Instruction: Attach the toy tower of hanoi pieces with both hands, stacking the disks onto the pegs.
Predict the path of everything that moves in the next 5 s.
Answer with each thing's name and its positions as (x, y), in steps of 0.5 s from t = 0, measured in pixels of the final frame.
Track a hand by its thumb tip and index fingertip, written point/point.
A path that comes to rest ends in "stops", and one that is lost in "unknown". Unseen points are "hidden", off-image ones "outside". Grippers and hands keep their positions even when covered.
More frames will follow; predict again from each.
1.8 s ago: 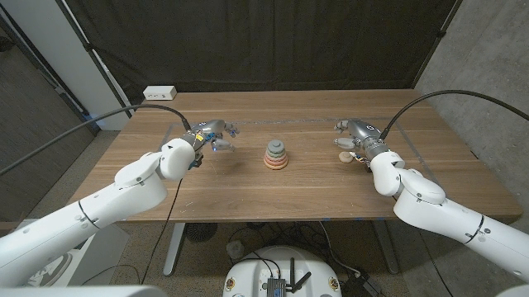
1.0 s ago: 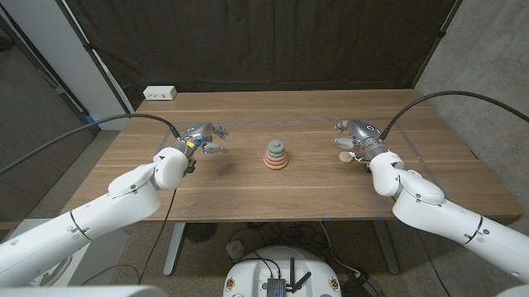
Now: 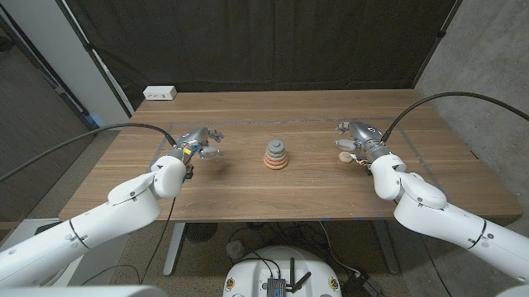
right robot hand: (336, 143)/(336, 130) (337, 144)/(339, 130) (338, 146)/(341, 131) (338, 148)/(343, 133) (339, 150)/(344, 136) (339, 152)/(345, 139) (339, 155)/(345, 142) (340, 156)/(346, 145) (341, 158)/(347, 148) stops

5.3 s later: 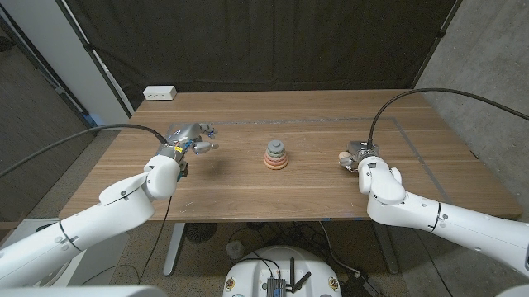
small beige ring: (346, 157) (345, 157) (344, 156) (344, 156) (345, 154) (344, 149) (343, 143) (340, 140) (334, 137) (324, 135) (314, 133)
right robot hand: (340, 162)/(347, 152) (340, 162)/(346, 152) (340, 161)/(345, 151) (340, 160)/(345, 150) (341, 158)/(345, 148) (341, 152)/(344, 142) (341, 147)/(343, 137) (339, 144)/(340, 133) (334, 141)/(334, 130) (324, 139)/(324, 127) (315, 138)/(312, 126)

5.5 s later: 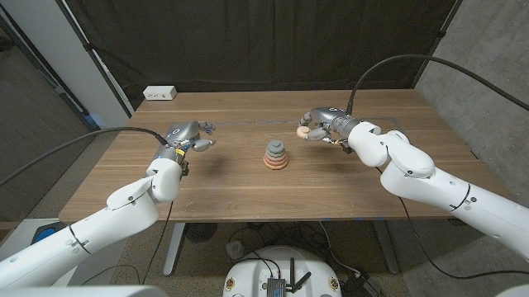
small beige ring: (303, 132) (299, 131) (294, 130) (286, 131) (281, 134) (278, 136) (277, 138) (276, 140) stops
right robot hand: (306, 137)/(301, 125) (301, 136)/(296, 124) (296, 135)/(291, 123) (290, 135)/(283, 124) (285, 138)/(278, 126) (281, 140)/(274, 129) (279, 143)/(273, 131) (279, 144)/(273, 133) stops

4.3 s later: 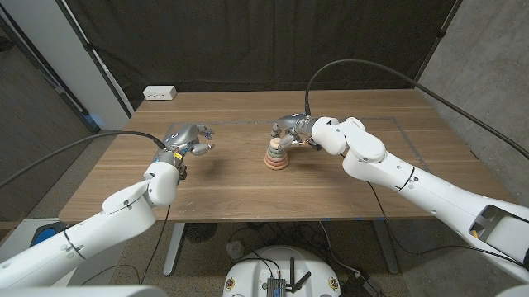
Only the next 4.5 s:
right robot hand: (279, 146)/(274, 135) (281, 147)/(274, 136) (281, 148)/(274, 136) (283, 148)/(276, 134) (291, 145)/(286, 133) (304, 145)/(300, 132) (318, 145)/(314, 131) (329, 146)/(327, 132) (338, 148)/(338, 133) (341, 148)/(341, 134)

